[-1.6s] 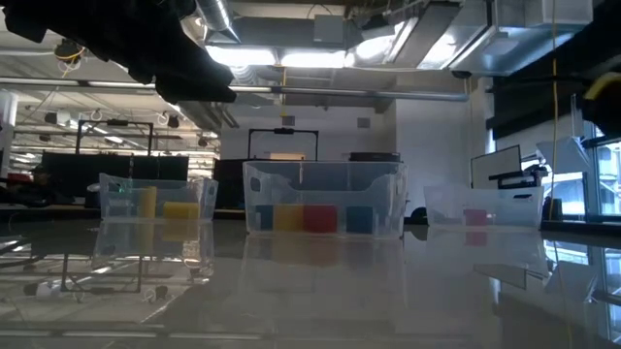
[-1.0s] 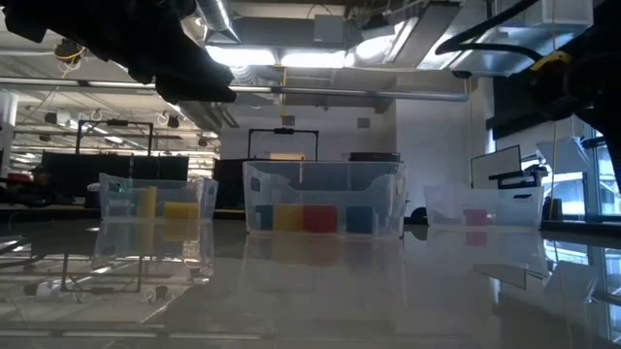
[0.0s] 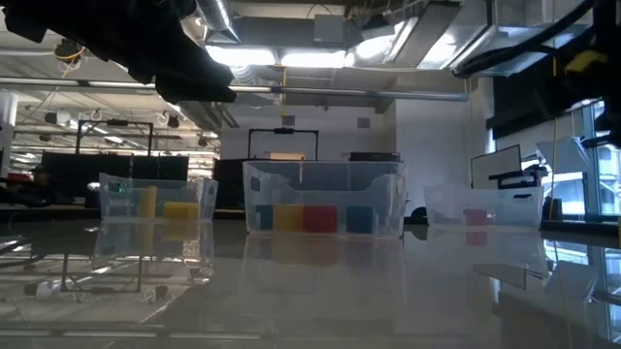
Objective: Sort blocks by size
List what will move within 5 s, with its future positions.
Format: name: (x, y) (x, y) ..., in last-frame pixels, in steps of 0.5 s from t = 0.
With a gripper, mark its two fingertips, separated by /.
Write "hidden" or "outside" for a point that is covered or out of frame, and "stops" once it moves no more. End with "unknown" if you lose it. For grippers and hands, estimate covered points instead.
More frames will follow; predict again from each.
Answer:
yellow cube block: hidden hidden hidden (380, 104) (358, 161) (336, 218) stops
robot's right gripper: outside outside (581, 215)/(572, 216) (367, 101)/(374, 104) (358, 162)/(368, 164) (356, 146)/(370, 155) (550, 61)/(532, 122) outside outside outside outside

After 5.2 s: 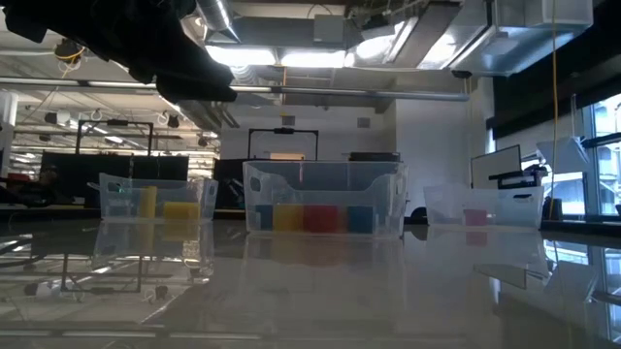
yellow cube block: hidden hidden hidden (586, 237) (586, 237) (534, 199) hidden hidden hidden hidden hidden
robot's right gripper: outside outside (598, 138)/(576, 162) (598, 201)/(564, 197) (590, 239)/(559, 232) (547, 222)/(537, 222) (397, 134)/(400, 139) (368, 152)/(378, 155) (416, 111)/(420, 128) outside outside

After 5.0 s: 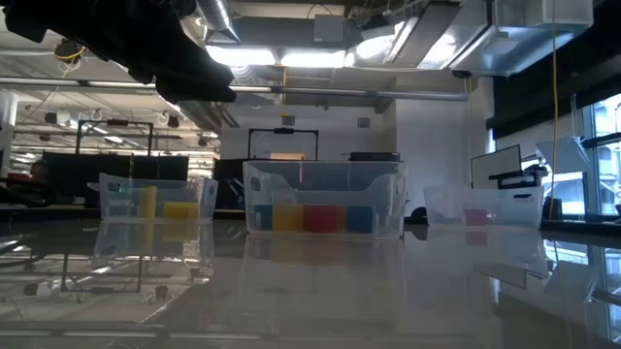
red rectangular block: hidden hidden hidden hidden hidden hidden (313, 63) (300, 47) (279, 25) (251, 37) (201, 113)
robot's left gripper: (235, 97)/(231, 82) (235, 97)/(231, 82) (235, 97)/(231, 82) (235, 97)/(231, 82) (235, 97)/(231, 82) (234, 97)/(231, 79) (260, 88)/(248, 57) (284, 69)/(273, 38) (286, 56)/(278, 38) (254, 49)/(249, 36) (191, 136)/(196, 135)
robot's right gripper: outside outside outside outside outside outside (359, 66)/(359, 80) (310, 35)/(310, 51) (291, 16)/(292, 33) outside/(320, 18) (369, 42)/(372, 59)

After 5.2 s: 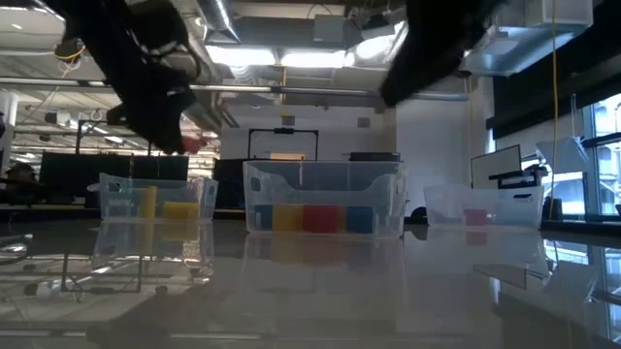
red rectangular block: (185, 144) (177, 185) (170, 204) stops
robot's left gripper: (172, 153)/(180, 154) (164, 189)/(173, 190) (163, 166)/(175, 166) (176, 118)/(179, 112) (45, 86)/(35, 59) outside outside outside outside outside (26, 102)/(20, 93)
robot's right gripper: (387, 94)/(391, 104) (399, 151)/(406, 158) (385, 139)/(391, 144) (377, 132)/(378, 137) stops

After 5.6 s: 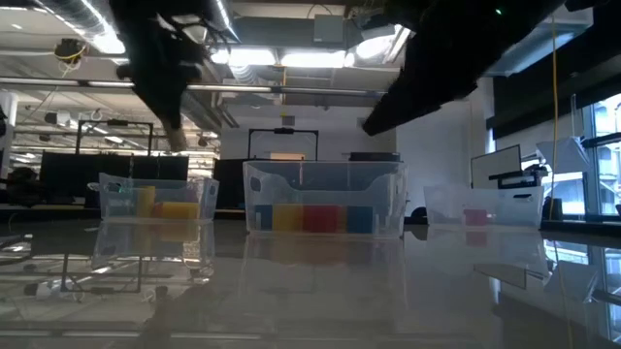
natural wood block: (175, 133) (191, 158) (181, 190) (180, 203) hidden hidden hidden hidden hidden hidden hidden
robot's left gripper: (171, 125)/(177, 128) (185, 154)/(193, 155) (174, 194)/(182, 195) (172, 195)/(184, 197) (182, 123)/(192, 119) (93, 71)/(83, 47) outside outside outside outside outside
robot's right gripper: (368, 129)/(370, 132) (335, 161)/(340, 162) (308, 159)/(315, 161) (302, 160)/(309, 165) (302, 159)/(309, 164) (304, 162)/(310, 168) (304, 162)/(310, 167) (306, 164)/(312, 170) stops

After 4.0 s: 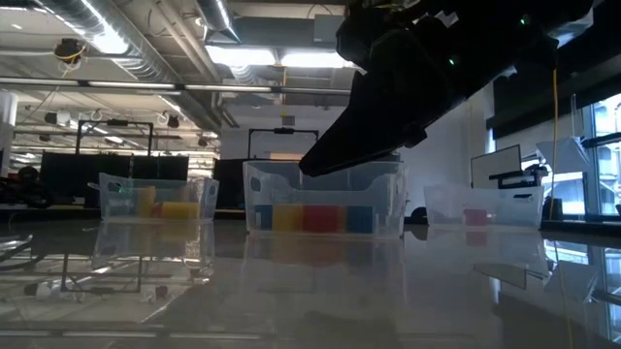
long blue block: hidden hidden hidden hidden hidden (158, 123) (166, 157) (163, 188) (158, 202) stops
robot's left gripper: outside outside outside outside outside (154, 113)/(155, 113) (161, 158)/(167, 158) (160, 187)/(167, 188) (156, 184)/(167, 187) (190, 109)/(201, 106) (201, 79)/(205, 67)
robot's right gripper: (306, 165)/(312, 170) (307, 166)/(313, 171) (307, 166)/(313, 171) (307, 166)/(313, 171) (335, 166)/(334, 171) (388, 111)/(382, 123) (390, 106)/(385, 118) (387, 107)/(383, 117) (385, 107)/(382, 116) (445, 88)/(434, 106) outside

